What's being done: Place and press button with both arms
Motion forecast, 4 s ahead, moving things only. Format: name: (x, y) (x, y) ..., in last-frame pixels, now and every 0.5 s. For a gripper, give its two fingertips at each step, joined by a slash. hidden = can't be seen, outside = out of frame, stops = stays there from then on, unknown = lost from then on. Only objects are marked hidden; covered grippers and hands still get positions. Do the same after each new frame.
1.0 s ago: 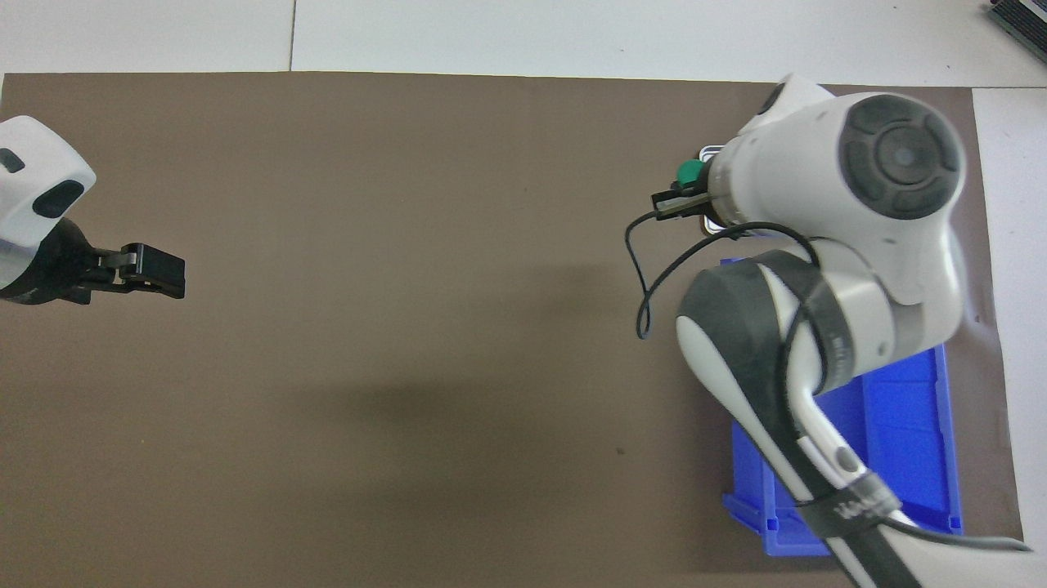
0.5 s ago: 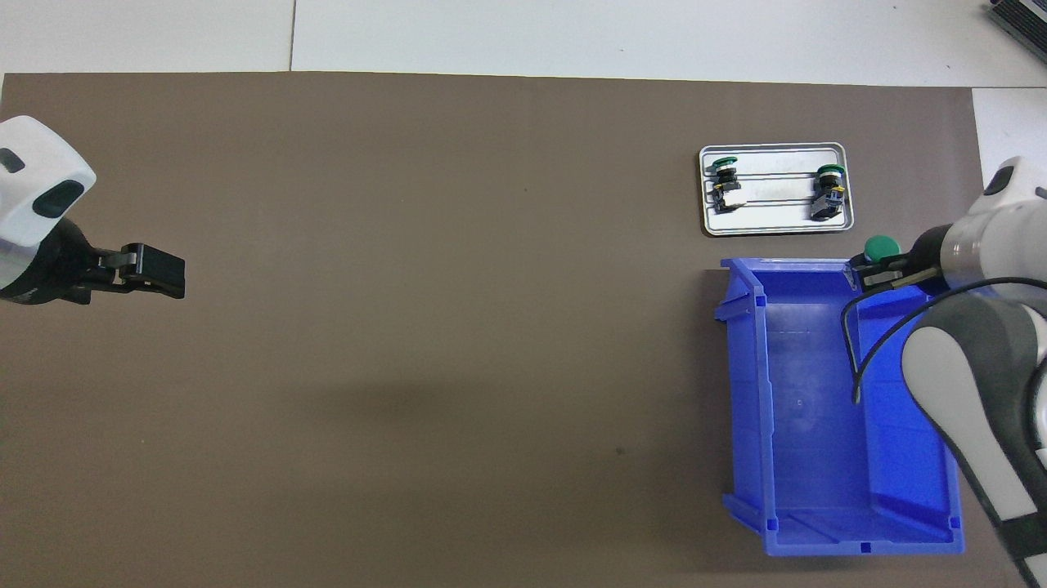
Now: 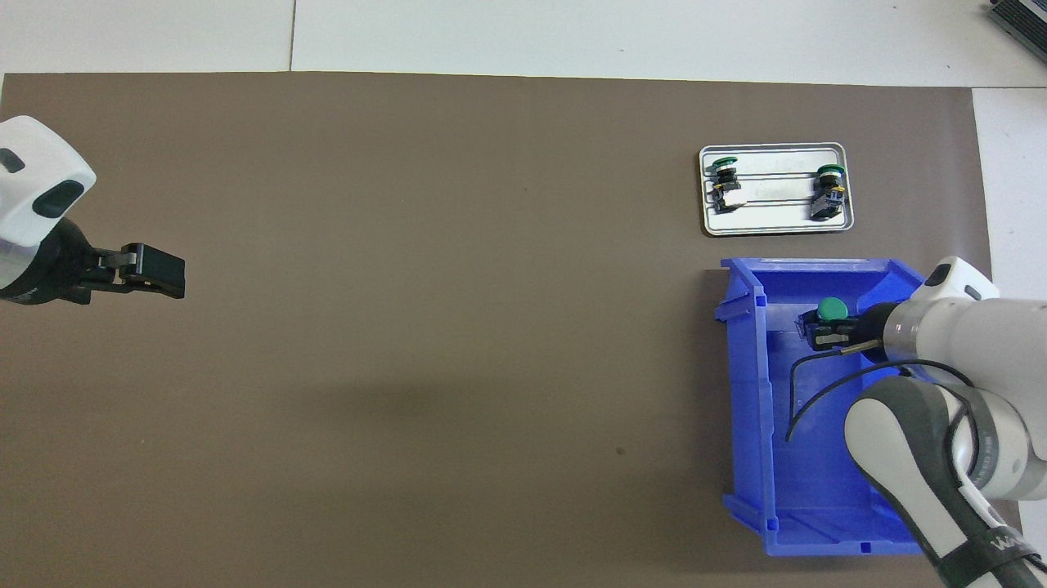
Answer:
green push button: (826, 314) (813, 331) (804, 344) stops
robot's right gripper: (831, 322)/(811, 326) (820, 337)/(799, 341) (849, 321)/(792, 331) (921, 277)/(850, 280) (1038, 293)/(948, 284) (1045, 282)/(949, 275) outside/(952, 283) (1040, 305)/(946, 300) (1037, 308)/(943, 303)

